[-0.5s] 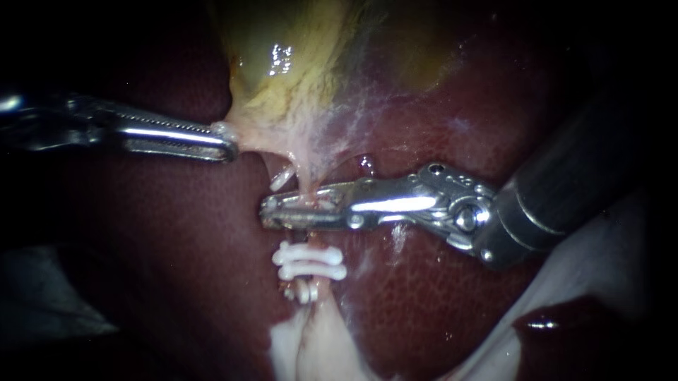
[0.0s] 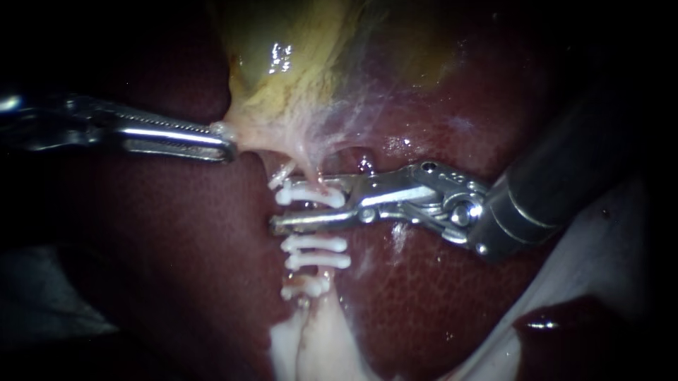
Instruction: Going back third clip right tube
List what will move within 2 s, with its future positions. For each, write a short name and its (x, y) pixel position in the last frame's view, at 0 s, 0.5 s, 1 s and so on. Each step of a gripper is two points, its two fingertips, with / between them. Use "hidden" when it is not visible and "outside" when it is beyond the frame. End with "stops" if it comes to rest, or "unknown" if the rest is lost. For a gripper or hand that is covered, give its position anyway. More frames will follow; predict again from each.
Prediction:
left gripper: (231, 133)/(233, 152) (232, 133)/(234, 152) (231, 133)/(233, 152) (239, 133)/(241, 152) (250, 133)/(252, 152)
right gripper: (278, 181)/(271, 224) (309, 176)/(294, 216) (358, 173)/(351, 227) (398, 175)/(398, 241) (416, 179)/(418, 247)

